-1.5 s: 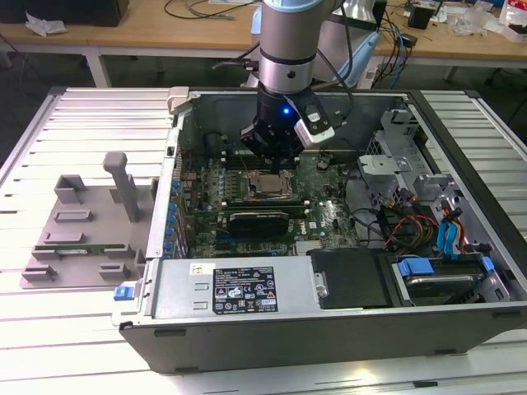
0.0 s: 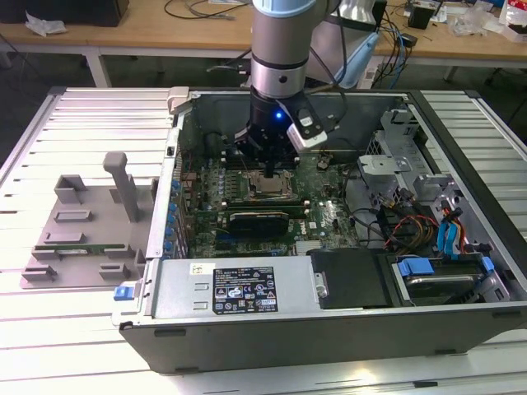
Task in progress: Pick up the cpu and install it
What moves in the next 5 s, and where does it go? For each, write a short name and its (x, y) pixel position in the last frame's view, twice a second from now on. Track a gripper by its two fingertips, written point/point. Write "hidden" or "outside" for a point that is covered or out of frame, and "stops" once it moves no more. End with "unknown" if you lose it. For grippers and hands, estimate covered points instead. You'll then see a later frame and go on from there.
gripper: (270, 176)/(270, 176) (267, 178)/(266, 178) (265, 179)/(265, 179) (261, 181)/(261, 181) (259, 182)/(259, 182) (258, 182)/(258, 182) (256, 184)/(255, 185) stops

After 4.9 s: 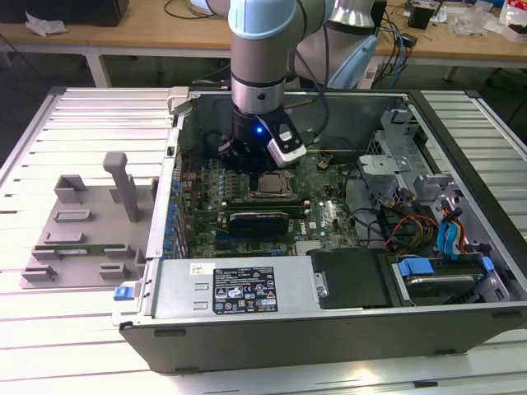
gripper: (255, 187)/(255, 187) (255, 186)/(255, 186) (255, 187)/(255, 187) (255, 187)/(255, 187) (256, 187)/(256, 187) (257, 187)/(257, 187) (257, 185)/(257, 185) (258, 181)/(258, 181) (270, 181)/(270, 181) (271, 174)/(270, 174) (271, 174)/(270, 174)

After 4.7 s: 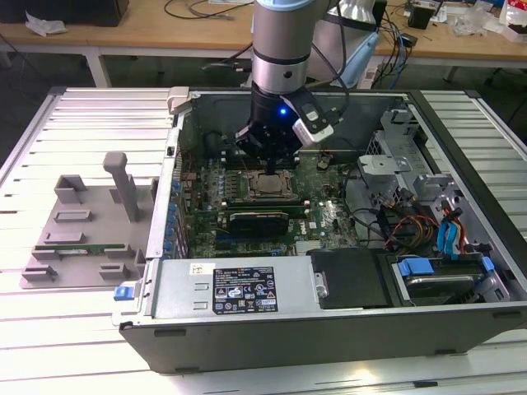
gripper: (271, 174)/(270, 174) (271, 174)/(270, 174) (271, 174)/(270, 174) (271, 173)/(270, 173) (270, 172)/(270, 172) (261, 172)/(261, 172) (253, 172)/(253, 172) (249, 172)/(249, 172) (249, 165)/(248, 165) (238, 166)/(238, 166) (236, 164)/(235, 164)

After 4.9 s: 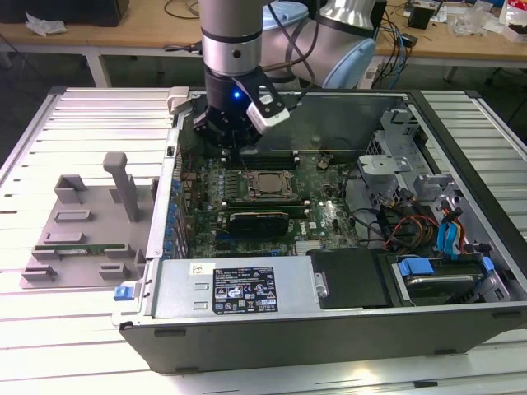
thin metal CPU socket lever: (244, 163) (244, 163) (244, 163) (244, 163) (244, 163) (246, 162) (249, 161) (253, 162) (258, 162) (262, 163) (265, 163)
gripper: (237, 164)/(237, 164) (233, 161)/(233, 161) (232, 156)/(231, 156) (230, 152)/(229, 152) (230, 151)/(229, 151) (234, 152)/(233, 152) (247, 152)/(247, 152) (257, 152)/(257, 152) (258, 153)/(258, 153) (261, 155)/(261, 155) (263, 156)/(262, 156)

